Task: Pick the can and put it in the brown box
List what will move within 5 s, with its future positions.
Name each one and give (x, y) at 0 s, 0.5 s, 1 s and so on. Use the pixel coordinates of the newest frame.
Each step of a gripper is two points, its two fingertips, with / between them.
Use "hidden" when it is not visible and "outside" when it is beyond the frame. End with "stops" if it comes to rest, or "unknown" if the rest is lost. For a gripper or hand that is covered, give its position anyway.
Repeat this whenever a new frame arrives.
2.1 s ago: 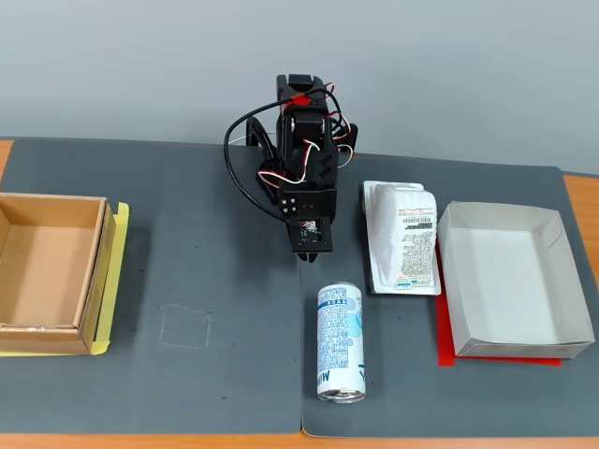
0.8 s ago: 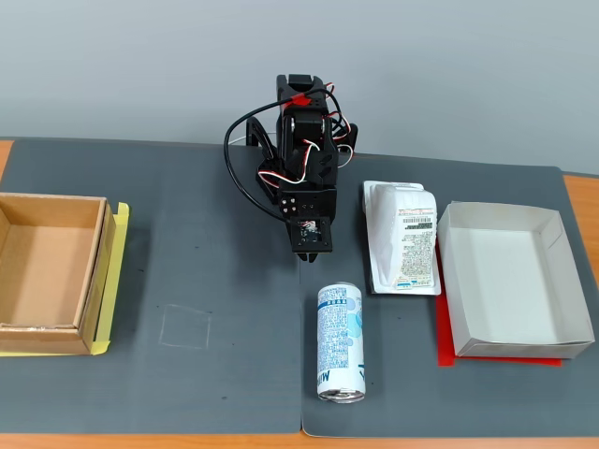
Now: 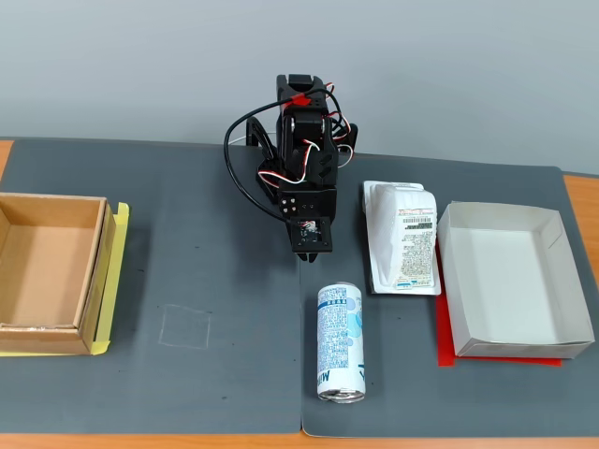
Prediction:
gripper: (308, 263)/(307, 263) (308, 263)/(307, 263) (308, 263)/(307, 263) (308, 263)/(307, 263) (308, 263)/(307, 263) (313, 265)/(312, 265) (320, 278)/(319, 278) (352, 292)/(351, 292) (355, 315)/(335, 314) (369, 320)/(320, 322) (366, 336)/(318, 337)

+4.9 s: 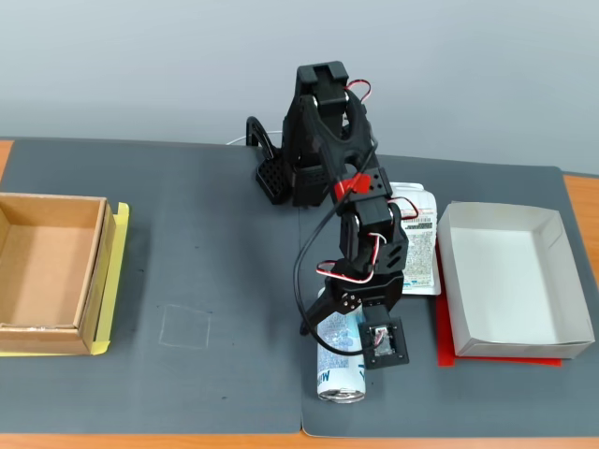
white and blue drink can: (341, 342) (341, 342) (341, 342) (344, 343) (347, 345) (337, 338) (292, 311) (275, 297) (187, 261) (116, 244) (58, 242)
gripper: (368, 334)/(319, 335) (365, 348)/(318, 349) (359, 352)/(313, 351) (359, 352)/(321, 352) (359, 355)/(337, 356) (359, 345)/(335, 348) (306, 323)/(280, 325) (304, 313)/(278, 314) (197, 283)/(171, 274) (121, 249)/(96, 239) (54, 253)/(29, 241)

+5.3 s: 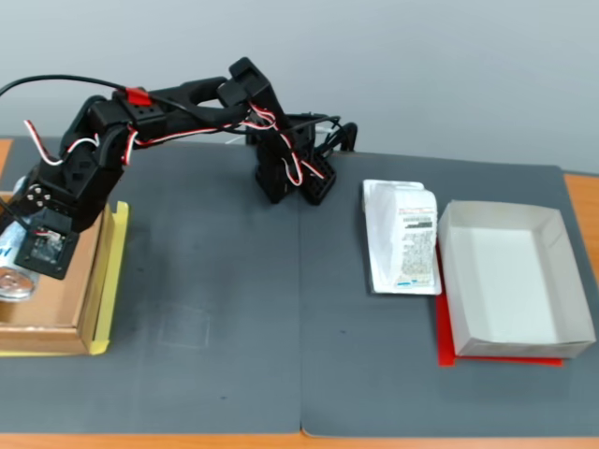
white and blue drink can: (22, 240) (18, 241) (13, 265) stops
gripper: (38, 258)/(13, 246) (28, 259)/(3, 249) (32, 261)/outside (61, 254)/(34, 241) (152, 241)/(151, 240) (289, 228)/(288, 228) (309, 252)/(308, 252) (293, 284)/(293, 283) (298, 274)/(298, 274) (301, 264)/(301, 264) (300, 264)/(300, 264)

